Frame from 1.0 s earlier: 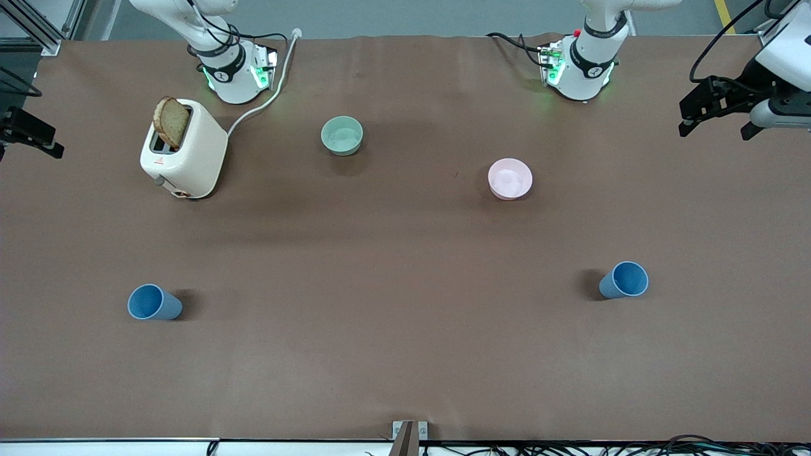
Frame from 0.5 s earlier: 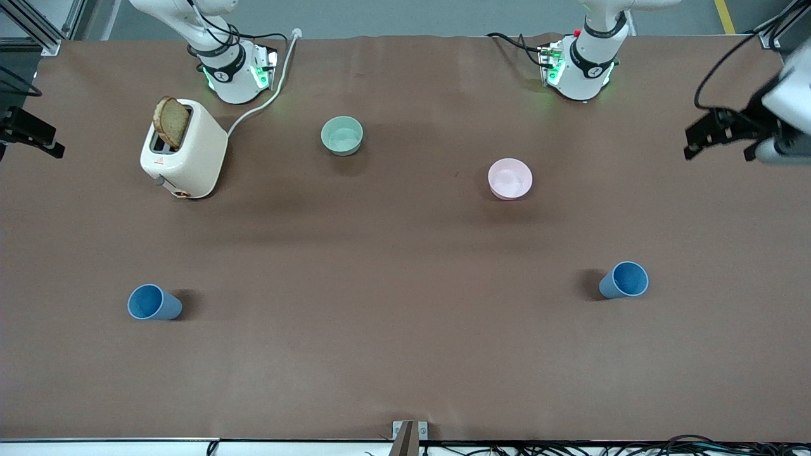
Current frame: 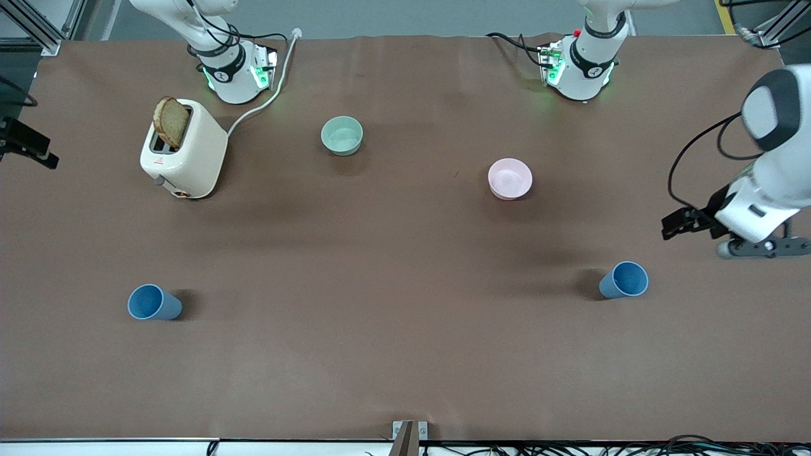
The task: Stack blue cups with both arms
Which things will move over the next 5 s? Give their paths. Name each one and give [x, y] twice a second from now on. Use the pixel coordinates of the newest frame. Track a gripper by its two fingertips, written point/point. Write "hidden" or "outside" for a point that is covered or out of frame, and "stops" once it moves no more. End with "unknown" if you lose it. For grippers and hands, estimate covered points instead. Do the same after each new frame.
blue cup: [155, 303] [155, 303] [155, 303] [155, 301] [155, 300] [132, 281] [91, 240] [93, 184] [187, 178] [332, 194] [376, 211]
blue cup: [623, 280] [623, 280] [623, 280] [563, 268] [499, 256] [449, 245] [418, 238] stops
robot's left gripper: [666, 236]/[711, 235] [642, 267]/[677, 267] [631, 281]/[653, 281] [634, 283]/[636, 283] [545, 269]/[547, 268] [443, 237]/[445, 236] [424, 239]/[436, 234] [470, 259]/[506, 242] [624, 213]/[678, 202] [684, 173]/[742, 169] [681, 160]/[740, 159]
robot's right gripper: outside/[54, 164] [37, 249]/[82, 252] [89, 296]/[124, 299] [116, 305]/[138, 307] [135, 303]/[137, 303] [120, 291]/[122, 291] [64, 240]/[67, 240] [53, 180]/[56, 180] [170, 173]/[172, 173] [316, 194]/[318, 194] [372, 224]/[374, 225]

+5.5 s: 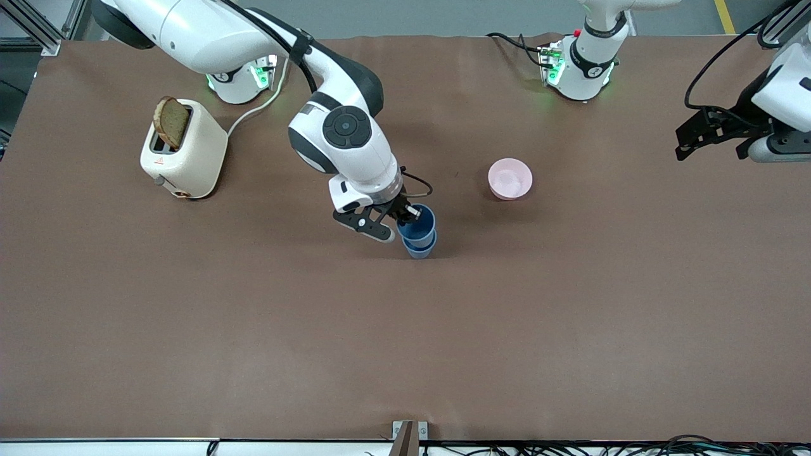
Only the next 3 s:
robot's right gripper: [401, 221]/[403, 221] [400, 220]/[402, 221] [400, 222]/[403, 223] [398, 220]/[412, 224] [344, 227]/[381, 240] [226, 216]/[269, 233] [70, 184]/[123, 195]

